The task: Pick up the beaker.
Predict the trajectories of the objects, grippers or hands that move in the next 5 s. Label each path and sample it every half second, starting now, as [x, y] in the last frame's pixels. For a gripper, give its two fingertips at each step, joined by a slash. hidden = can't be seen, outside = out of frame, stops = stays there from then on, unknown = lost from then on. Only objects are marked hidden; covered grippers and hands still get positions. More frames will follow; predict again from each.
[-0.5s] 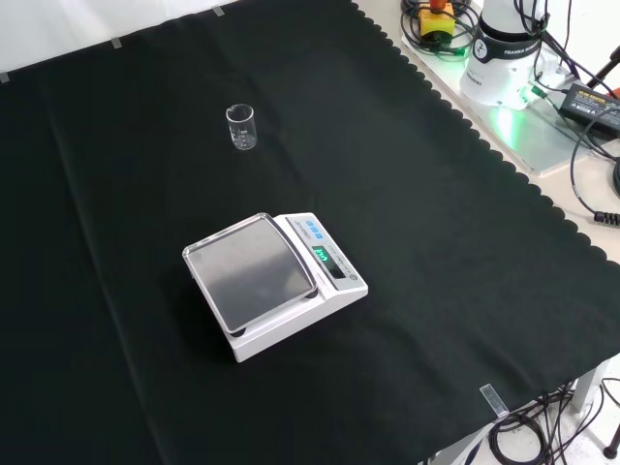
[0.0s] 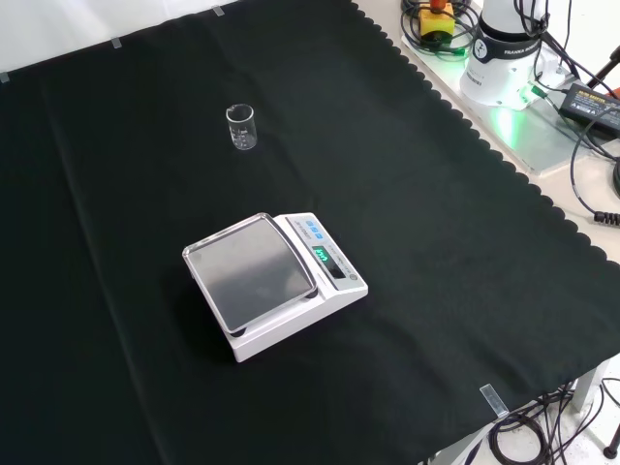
black and white two-finger gripper: outside outside outside outside [182, 26]/[254, 49] [180, 40]/[247, 63] [178, 57]/[238, 80] [176, 74]/[228, 96] [184, 89]/[234, 112] [194, 100]/[242, 123] [202, 110]/[249, 132]

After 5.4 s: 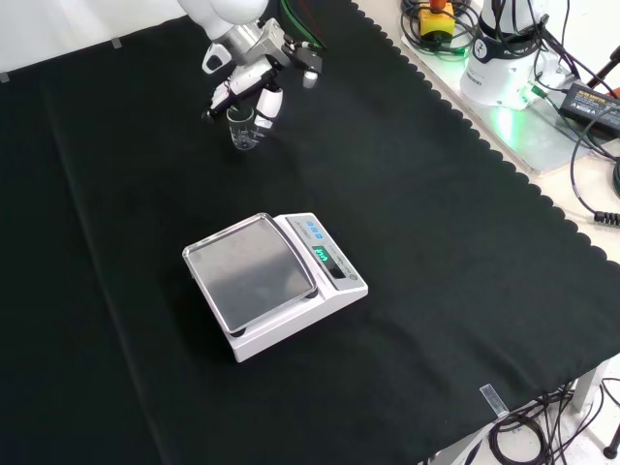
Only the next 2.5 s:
small clear glass beaker: [242, 127] [242, 127] [242, 126] [242, 121] [244, 98] [246, 72]
black and white two-finger gripper: [206, 119]/[253, 140] [210, 122]/[254, 139] [219, 121]/[254, 135] [222, 116]/[255, 128] [221, 93]/[259, 105] [221, 68]/[263, 78]

